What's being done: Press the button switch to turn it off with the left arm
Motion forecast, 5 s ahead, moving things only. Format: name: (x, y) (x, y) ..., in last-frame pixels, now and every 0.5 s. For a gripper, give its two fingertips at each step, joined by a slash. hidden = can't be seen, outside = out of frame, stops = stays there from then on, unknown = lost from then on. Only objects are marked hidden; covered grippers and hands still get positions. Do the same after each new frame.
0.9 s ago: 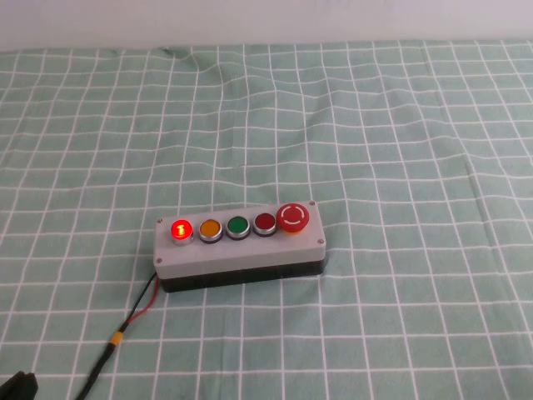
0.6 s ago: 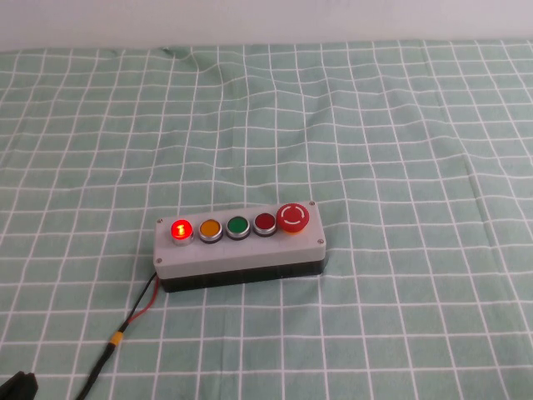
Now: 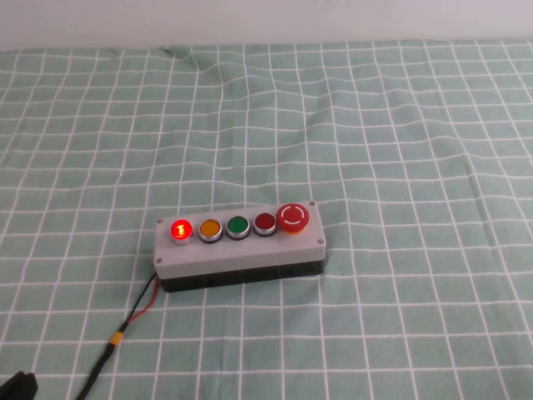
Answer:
robot's left gripper: (31, 387)/(31, 387) (31, 387)/(31, 387) (31, 386)/(31, 386) outside outside outside outside (32, 158)/(32, 158) (122, 202)/(122, 202) (175, 224)/(175, 224) (182, 235)/(182, 235)

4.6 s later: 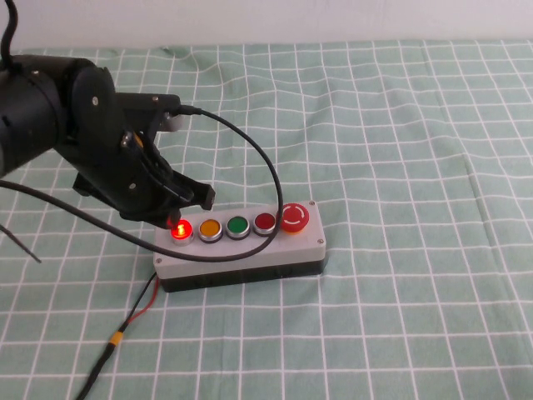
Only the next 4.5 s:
robot's left gripper: (177, 225)/(177, 225) (182, 239)/(182, 239) (168, 183)/(168, 183) (51, 177)/(51, 177) outside outside outside outside outside (13, 384)/(13, 384)

